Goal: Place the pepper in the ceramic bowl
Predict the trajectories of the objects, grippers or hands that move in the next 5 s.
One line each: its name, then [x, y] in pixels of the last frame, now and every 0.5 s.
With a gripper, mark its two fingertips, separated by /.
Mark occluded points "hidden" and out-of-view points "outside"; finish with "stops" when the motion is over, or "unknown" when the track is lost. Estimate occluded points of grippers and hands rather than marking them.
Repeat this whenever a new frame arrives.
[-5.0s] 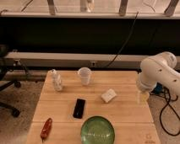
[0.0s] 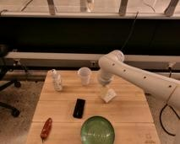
robot's right gripper: [102, 97]/[96, 81] [100, 97]/[93, 81] [96, 96]/[89, 81] [92, 93]/[86, 82] [88, 90]/[85, 85] [87, 89]/[86, 86] [88, 88]/[87, 86] [89, 90]/[86, 85] [83, 101]/[73, 88] [78, 113]/[64, 100] [71, 126]/[55, 114]

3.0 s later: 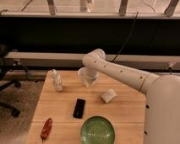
red chili pepper: [46, 129] [46, 129] [46, 129] [46, 129] [46, 129] [46, 129] [46, 129] [46, 129] [52, 125] [57, 121] [62, 117]
robot's right gripper: [88, 88]/[87, 86] [89, 90]/[86, 85] [83, 101]/[73, 88] [78, 113]/[64, 100] [71, 126]/[55, 114] [61, 133]/[42, 123] [56, 136]/[36, 128] [56, 135]/[38, 129] [50, 134]/[43, 132] [48, 127]/[47, 127] [63, 117]/[62, 116]

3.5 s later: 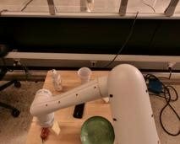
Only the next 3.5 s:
red chili pepper: [46, 129] [52, 125] [57, 121] [62, 117] [80, 113] [85, 116] [90, 119] [96, 121]
robot's right gripper: [56, 135]/[38, 129] [50, 134]/[43, 132] [48, 127]/[47, 127] [63, 117]/[62, 116] [81, 113]/[80, 112] [92, 116]/[91, 115] [100, 128]/[90, 118] [105, 130]/[89, 113]

